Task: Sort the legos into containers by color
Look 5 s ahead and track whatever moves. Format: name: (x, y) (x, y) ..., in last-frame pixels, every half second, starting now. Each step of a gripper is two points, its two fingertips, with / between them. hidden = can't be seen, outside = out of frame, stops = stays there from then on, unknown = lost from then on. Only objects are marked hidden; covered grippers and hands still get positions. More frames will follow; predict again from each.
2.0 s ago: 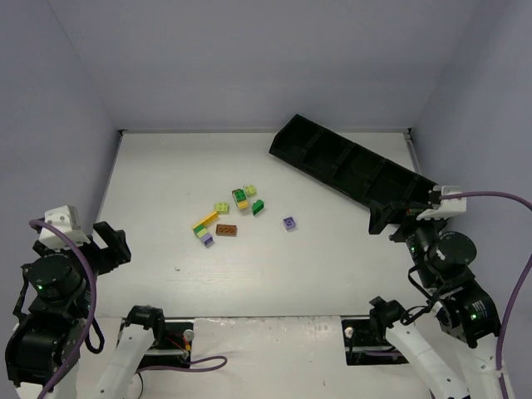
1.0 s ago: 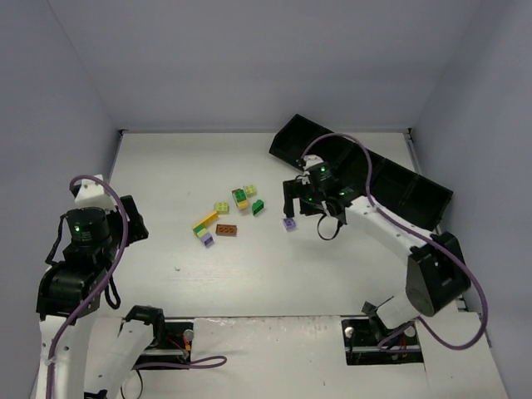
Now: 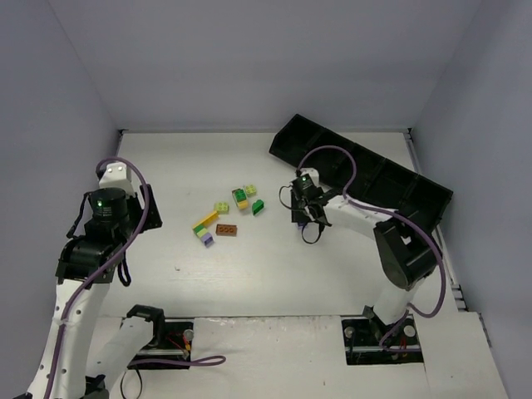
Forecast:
purple square brick: (302, 223) hidden (425, 216) hidden (425, 216) (425, 216) hidden hidden hidden hidden (427, 217)
brown rectangular brick: (226, 230) (226, 230) (226, 230) (226, 230) (226, 230) (226, 230) hidden hidden hidden (387, 201) hidden
robot's left gripper: (125, 215)/(155, 209) (132, 218)/(162, 214) (135, 226)/(164, 221) (138, 225)/(168, 220) (142, 223)/(171, 219) (140, 224)/(169, 220) (140, 225)/(169, 221) (145, 223)/(174, 219) (147, 225)/(175, 220) stops
robot's right gripper: (297, 217)/(306, 217) (402, 184)/(411, 190) (422, 200)/(435, 211) (362, 167)/(383, 174) (249, 224)/(263, 210) (226, 235)/(237, 218) (229, 233)/(234, 226) (315, 159)/(325, 158) (387, 179)/(396, 184) (377, 187)/(397, 196) (287, 187)/(311, 180)

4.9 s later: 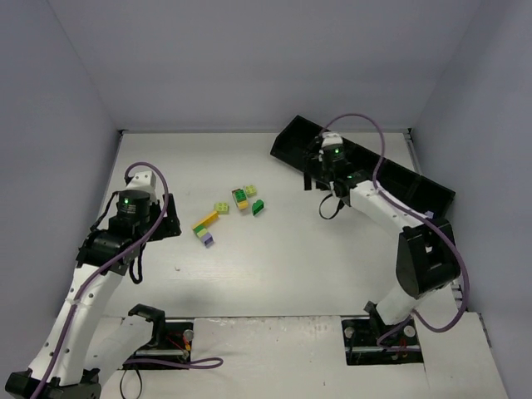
green rectangular brick: (258, 207) (258, 207) (257, 205) hidden hidden (354, 182) hidden (350, 181) stops
robot's right gripper: (309, 181)/(334, 178) (253, 210)/(275, 195) (250, 212)/(267, 200) (265, 199)/(276, 192) (344, 162)/(358, 162) (348, 172)/(371, 173) (283, 173)/(303, 166) (224, 200)/(235, 189) (215, 210)/(222, 194) (221, 214)/(227, 200) (222, 214)/(225, 206)

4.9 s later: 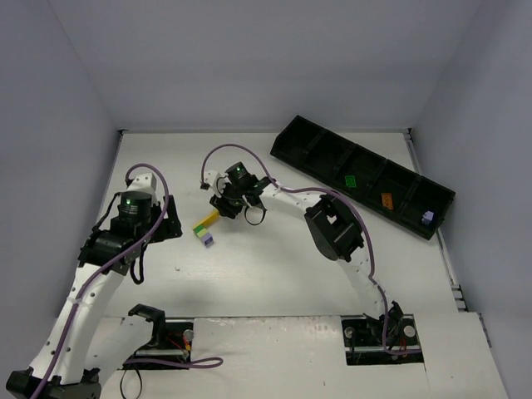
lime square brick: hidden (247, 150) hidden hidden (323, 165) hidden hidden hidden (323, 165) stops
long yellow brick: (205, 220) (205, 220) (205, 220) (205, 220) (205, 220) (205, 220) (206, 220) (218, 201) (230, 199) (233, 206) (234, 201)
green square brick: (199, 229) (199, 229) (199, 229) (199, 229) hidden hidden hidden hidden (222, 207) stops
purple square brick: (207, 239) (207, 239) (207, 239) (207, 239) (207, 239) (206, 239) (203, 238) (208, 218) (214, 214) (216, 221) (214, 223)
robot's left gripper: (150, 228)/(178, 224) (150, 228)/(177, 223) (155, 229)/(181, 223) (161, 231)/(187, 223) (173, 239)/(195, 226) (185, 241)/(206, 230) (194, 237)/(203, 232) (198, 213)/(207, 211) (215, 205)/(223, 206) (215, 213)/(223, 214) (214, 213)/(223, 215)
robot's right gripper: (222, 215)/(225, 206) (228, 190)/(234, 183) (313, 145)/(322, 145) (325, 158)/(334, 159) (317, 152)/(336, 155) (318, 150)/(339, 152) (304, 176)/(324, 175) (276, 186)/(292, 178) (247, 203)/(257, 187) (234, 212)/(240, 196) (234, 211)/(236, 204)

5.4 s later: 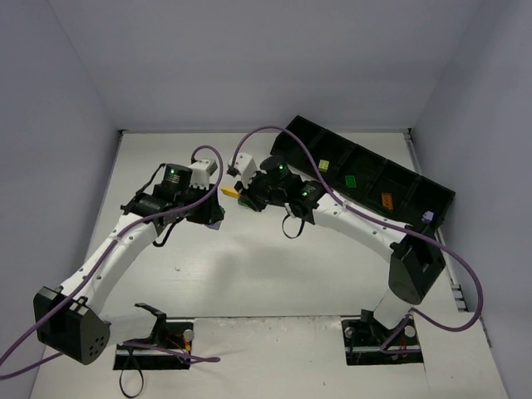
long yellow brick: (236, 195) hidden hidden hidden (298, 150) hidden hidden hidden (298, 150) (298, 150) hidden
green square brick: (219, 210) (214, 216) (212, 214) (214, 212) (220, 206) (225, 199) hidden hidden hidden hidden hidden
robot's left gripper: (213, 215)/(222, 217) (207, 220)/(216, 221) (205, 219)/(213, 220) (206, 216)/(215, 217) (213, 209)/(221, 214) (220, 199)/(226, 207) (222, 193)/(229, 201) (224, 192)/(230, 199) (224, 191)/(232, 200) (223, 190)/(233, 202) (224, 194)/(233, 204)
robot's right gripper: (240, 199)/(243, 194) (289, 155)/(294, 154) (297, 137)/(302, 137) (288, 140)/(302, 139) (266, 144)/(279, 141) (230, 183)/(242, 177) (227, 190)/(238, 184) (224, 196)/(235, 191) (226, 196)/(231, 193) (228, 197)/(233, 194) (232, 197)/(237, 194)

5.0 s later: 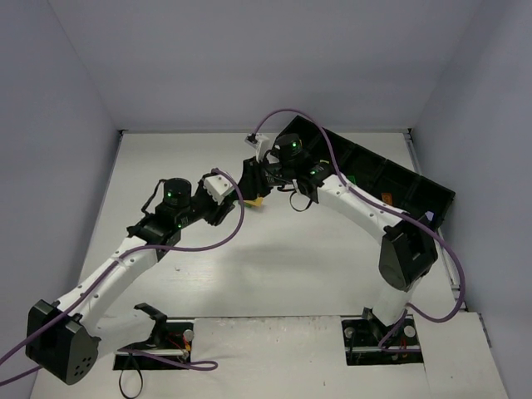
green square brick: hidden hidden hidden (259, 177) hidden (357, 187) hidden hidden hidden (357, 187) (357, 187)
robot's left gripper: (224, 194)/(233, 204) (227, 196)/(234, 204) (228, 195)/(235, 203) (226, 199)/(233, 206) (224, 199)/(232, 206) (223, 202)/(230, 209) (227, 204)/(233, 211) (231, 206)/(237, 214) (232, 203)/(238, 211) stops
robot's right gripper: (232, 197)/(237, 194) (231, 195)/(237, 192) (234, 194)/(240, 191) (249, 185)/(254, 183) (300, 161)/(309, 161) (348, 170)/(357, 172) (335, 164)/(353, 167) (260, 179)/(274, 174) (239, 195)/(250, 190) (231, 201)/(242, 196) (231, 203)/(238, 200)

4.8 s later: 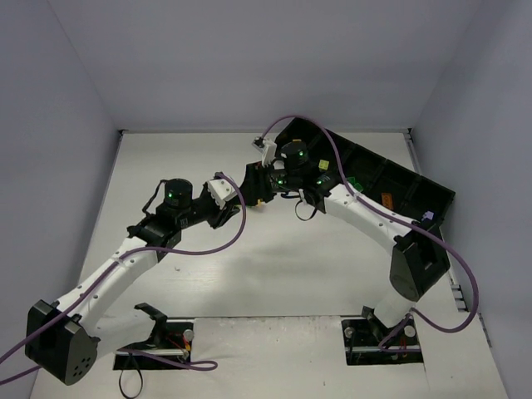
lime square brick: (237, 204) hidden hidden hidden (236, 203) (235, 201) (235, 200) (252, 187) (292, 171) (326, 169) (325, 169)
robot's left gripper: (233, 200)/(238, 208) (231, 199)/(237, 208) (227, 199)/(235, 209) (228, 200)/(235, 209) (225, 202)/(234, 213) (226, 197)/(235, 208) (227, 199)/(234, 206) (226, 201)/(232, 208) (223, 203)/(230, 209) (218, 206)/(225, 213) (221, 206)/(228, 213)
robot's right gripper: (232, 201)/(241, 197) (231, 202)/(237, 200) (231, 201)/(236, 199) (231, 201)/(237, 199) (232, 200)/(238, 198) (232, 199)/(237, 197) (232, 198)/(237, 196) (251, 183)/(256, 182) (297, 154)/(307, 154) (316, 153)/(333, 155) (292, 145)/(309, 145)

